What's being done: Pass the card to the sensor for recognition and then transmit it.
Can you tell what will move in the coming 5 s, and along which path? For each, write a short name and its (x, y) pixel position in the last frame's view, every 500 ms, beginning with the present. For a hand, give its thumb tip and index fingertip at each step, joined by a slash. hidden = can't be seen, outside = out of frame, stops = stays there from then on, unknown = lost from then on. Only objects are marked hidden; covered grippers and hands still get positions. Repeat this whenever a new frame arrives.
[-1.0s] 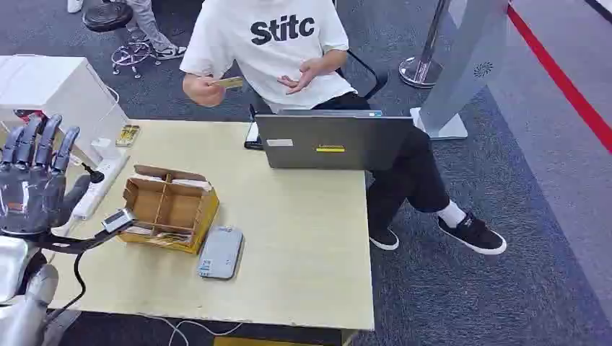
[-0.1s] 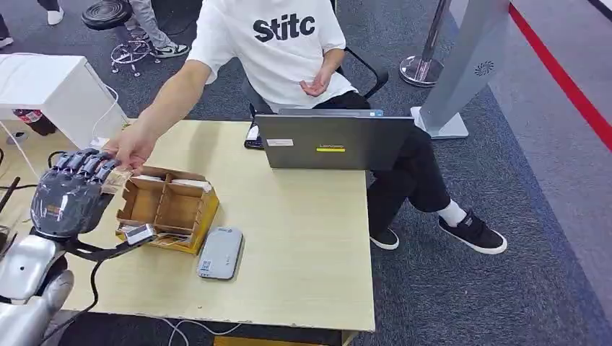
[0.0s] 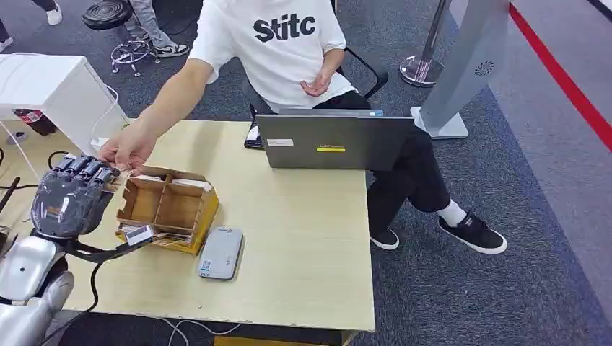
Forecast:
tan printed card: (115, 180) (128, 184) hidden hidden hidden hidden hidden (173, 164) (202, 160) (225, 156) (229, 159)
robot hand: (109, 193)/(118, 171) (126, 193)/(132, 180) (228, 241)/(236, 231) (235, 262)/(247, 252) (231, 255)/(240, 243) (208, 231)/(214, 214) (186, 207)/(187, 186) (170, 197)/(168, 169) (178, 239)/(182, 198) (183, 272)/(191, 221) (175, 265)/(183, 216)
human hand on the left: (121, 165)/(102, 158) (115, 157)/(95, 159) (121, 180)/(111, 178) (123, 181)/(113, 181) (126, 179)/(117, 180) (141, 173)/(131, 173) (156, 166)/(145, 165) (173, 161)/(161, 161) (199, 165)/(189, 169) (213, 169)/(205, 176) (184, 170)/(172, 179)
human hand on the right: (315, 85)/(307, 94) (318, 90)/(312, 98) (328, 97)/(324, 100) (329, 94)/(326, 98) (330, 94)/(326, 99) stops

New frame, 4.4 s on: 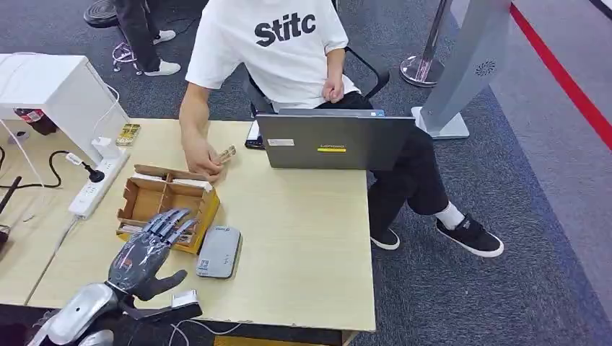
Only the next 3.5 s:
pink card: hidden hidden hidden (172, 236) (168, 239) (151, 194) (148, 169) (151, 162)
robot hand: (185, 273)/(193, 222) (177, 266)/(185, 217) (169, 259)/(176, 213) (162, 250)/(168, 222) (158, 244)/(161, 232) (143, 197)/(146, 188) (137, 179)/(138, 167) (136, 180)/(136, 163)
human hand on the left: (219, 168)/(211, 176) (190, 170)/(179, 179) (160, 171)/(146, 182) (142, 173)/(126, 184) (143, 173)/(126, 184) (141, 161)/(127, 167) (144, 160)/(130, 163) (147, 163)/(133, 166)

